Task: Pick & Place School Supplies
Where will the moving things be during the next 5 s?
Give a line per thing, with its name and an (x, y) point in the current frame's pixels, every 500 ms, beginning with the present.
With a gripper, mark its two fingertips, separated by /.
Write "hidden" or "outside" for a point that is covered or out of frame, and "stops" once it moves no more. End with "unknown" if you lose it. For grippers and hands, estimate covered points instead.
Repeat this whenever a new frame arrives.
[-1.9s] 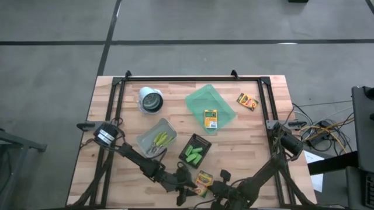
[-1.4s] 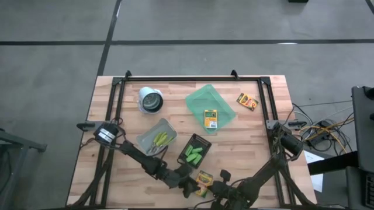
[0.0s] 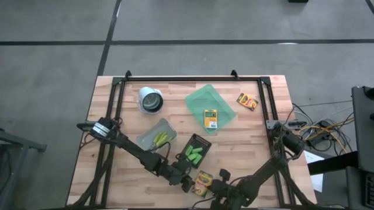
yellow crayon box: (203, 184) (203, 184) (212, 188) (210, 188) (209, 188) (207, 187) (207, 187) (204, 185) stops
robot's left gripper: (191, 179)/(195, 183) (191, 179)/(195, 183) (195, 181)/(198, 185) (197, 181)/(200, 185) (199, 182)/(202, 186) (199, 182)/(202, 186) (199, 181)/(202, 185) (199, 181)/(202, 185) (200, 181)/(203, 186) stops

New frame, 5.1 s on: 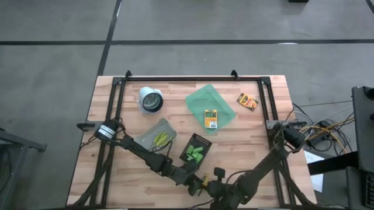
robot's left gripper: (202, 182)/(205, 187) (200, 183)/(203, 188) (200, 185)/(203, 189) (200, 186)/(203, 190) (197, 185)/(200, 190) (196, 184)/(199, 189) (196, 184)/(198, 188) (195, 184)/(197, 186) (196, 184)/(196, 185) stops

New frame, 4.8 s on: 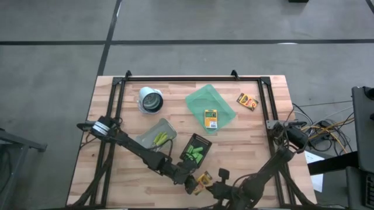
yellow crayon box: (202, 183) (202, 182) (205, 176) (189, 152) (174, 133) (165, 131) (166, 127) (174, 123) (181, 119) (194, 108) (205, 101)
robot's left gripper: (197, 183)/(198, 184) (197, 182)/(198, 183) (199, 176)/(200, 177) (195, 154)/(196, 155) (166, 135)/(167, 136) (160, 132)/(162, 134) (153, 133)/(154, 134) (163, 129)/(164, 130) (176, 121)/(177, 122) (196, 108)/(196, 109) (200, 101)/(201, 102)
robot's right gripper: (206, 189)/(206, 189) (217, 190)/(217, 190) (228, 187)/(228, 187) (232, 184)/(232, 184) (232, 178)/(232, 178) (232, 181)/(232, 181) stops

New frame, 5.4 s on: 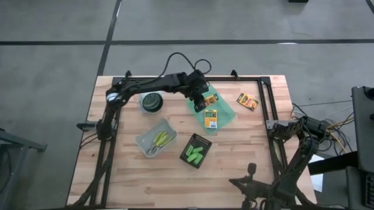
yellow crayon box: (208, 101) (207, 105) (205, 107) (207, 110) stops
robot's left gripper: (204, 100)/(204, 101) (204, 104)/(204, 106) (201, 105)/(202, 106) (201, 102)/(202, 104) (210, 93)/(212, 95) (220, 87)/(221, 90) (212, 87)/(213, 92) (198, 95)/(198, 100) (191, 103)/(191, 107) (190, 105)/(190, 109) (190, 109)/(189, 113)
robot's right gripper: (230, 180)/(230, 180) (228, 178)/(228, 178) (228, 178)/(228, 178) (228, 178)/(228, 178) (228, 178)/(228, 178) (225, 176)/(225, 175) (222, 157)/(222, 157) (240, 120)/(240, 120) (252, 103)/(252, 103) (248, 95)/(248, 95) (243, 102)/(243, 102)

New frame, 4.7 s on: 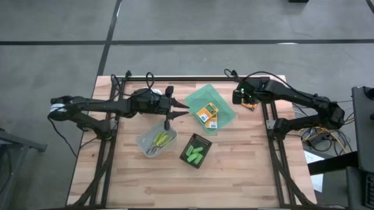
yellow crayon box: (248, 101) (248, 101) (248, 101) (248, 107) (248, 112) hidden hidden hidden (242, 130) (242, 130) hidden
robot's right gripper: (246, 99)/(246, 99) (246, 103)/(246, 103) (249, 100)/(249, 100) (244, 102)/(244, 102) (246, 110)/(246, 110) (246, 123)/(246, 123) (243, 136)/(243, 136) (241, 138)/(241, 138) (245, 133)/(245, 133) (244, 139)/(244, 139) (237, 138)/(237, 138)

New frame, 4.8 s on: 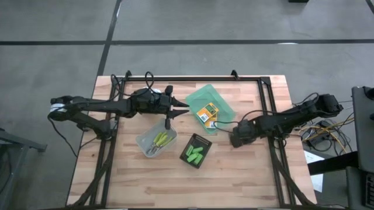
yellow crayon box: hidden hidden (236, 138) (234, 139) (236, 149) (235, 151) (227, 157) (217, 168) (212, 176) (210, 177) (209, 179)
robot's left gripper: (189, 106)/(189, 111) (189, 106)/(189, 110) (189, 104)/(189, 109) (189, 105)/(189, 109) (189, 105)/(189, 109) (189, 105)/(189, 109) (189, 105)/(189, 109) (189, 106)/(189, 110) (187, 116)/(187, 119) (182, 145)/(182, 148) (170, 154)/(171, 158)
robot's right gripper: (242, 142)/(243, 142) (240, 131)/(240, 131) (239, 134)/(239, 134) (238, 139)/(238, 139) (239, 148)/(239, 148) (239, 150)/(239, 150) (233, 154)/(233, 154) (220, 164)/(220, 164) (215, 177)/(215, 177) (213, 178)/(213, 177) (211, 177)/(211, 177)

